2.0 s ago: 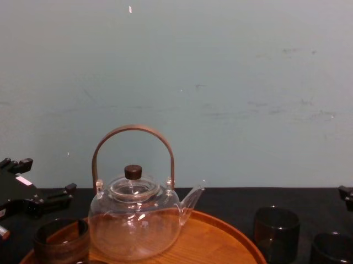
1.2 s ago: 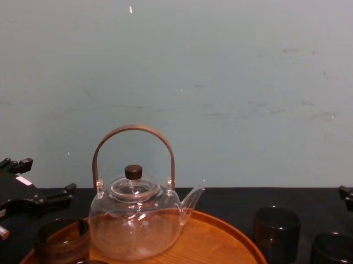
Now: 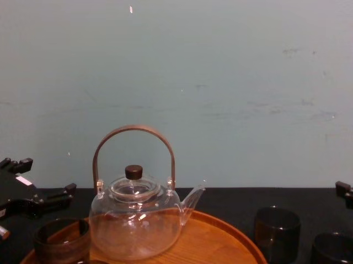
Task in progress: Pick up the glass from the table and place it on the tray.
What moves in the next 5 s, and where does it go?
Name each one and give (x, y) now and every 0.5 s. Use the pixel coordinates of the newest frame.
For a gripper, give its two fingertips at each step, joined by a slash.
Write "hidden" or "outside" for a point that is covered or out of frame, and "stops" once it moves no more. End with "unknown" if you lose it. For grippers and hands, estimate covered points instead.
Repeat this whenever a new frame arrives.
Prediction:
dark tinted glass: (334, 261) (334, 261) (334, 261) (334, 261) (334, 261) (334, 261) (333, 261) (333, 261) (333, 261) (331, 258) (319, 243)
right gripper: (338, 188)/(352, 168) (339, 207)/(352, 186) (342, 238)/(352, 217) (347, 250)/(352, 229) (340, 258)/(352, 237) (330, 260)/(351, 240) (320, 260)/(348, 241) (311, 260)/(346, 242) (311, 260)/(344, 242) (308, 256)/(341, 238) (294, 240)/(327, 220)

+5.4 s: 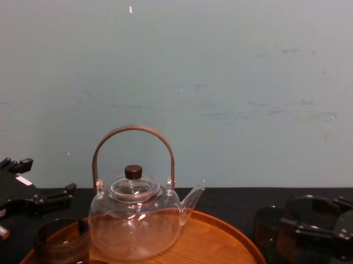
dark tinted glass: (309, 231) (258, 235) (219, 244) (196, 255) (179, 263) (178, 263) (178, 263) (174, 263) stops
right gripper: (282, 227)/(315, 205) (231, 234)/(264, 208) (190, 246)/(224, 215) (167, 256)/(201, 230) (150, 263)/(183, 247) (150, 263)/(183, 253) (150, 263)/(182, 259) (146, 263)/(184, 256) (159, 260)/(197, 224) (213, 244)/(251, 215) (268, 228)/(306, 205)

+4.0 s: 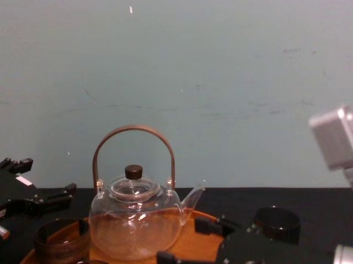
right gripper: (159, 260)/(197, 224) (213, 244)/(251, 215) (268, 228)/(306, 205) (313, 216)/(351, 198) (306, 222)/(342, 206) (290, 227)/(325, 211) (279, 228)/(312, 212) (270, 226)/(303, 210) (264, 225)/(296, 209) (261, 226)/(293, 210) (263, 225)/(293, 210)

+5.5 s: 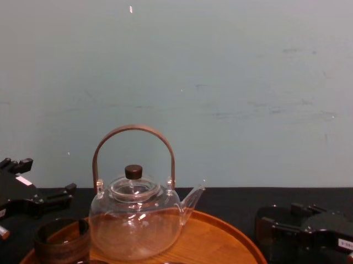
dark tinted glass: (278, 234) (272, 226) (267, 217) (261, 208) (249, 208) (238, 207) (234, 215) (231, 223) (223, 229) (218, 236) (218, 240)
right gripper: (263, 225)/(293, 210) (258, 216)/(288, 200) (253, 207)/(283, 190) (248, 199)/(278, 181) (236, 199)/(266, 180) (224, 199)/(255, 178) (220, 206)/(250, 185) (217, 215)/(247, 194) (209, 223)/(238, 199) (203, 232)/(233, 205) (203, 235)/(232, 209)

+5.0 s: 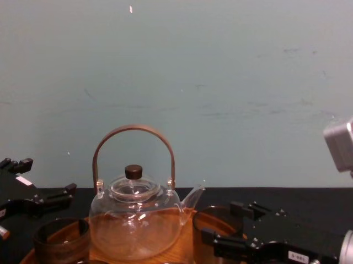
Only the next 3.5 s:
dark tinted glass: (218, 240) (219, 243) (219, 247) stops
right gripper: (203, 235)/(232, 209) (203, 238)/(233, 210) (203, 240)/(234, 211) (215, 233)/(248, 204) (245, 214)/(280, 187) (275, 195)/(312, 170) (301, 194)/(334, 171) (325, 205)/(350, 185)

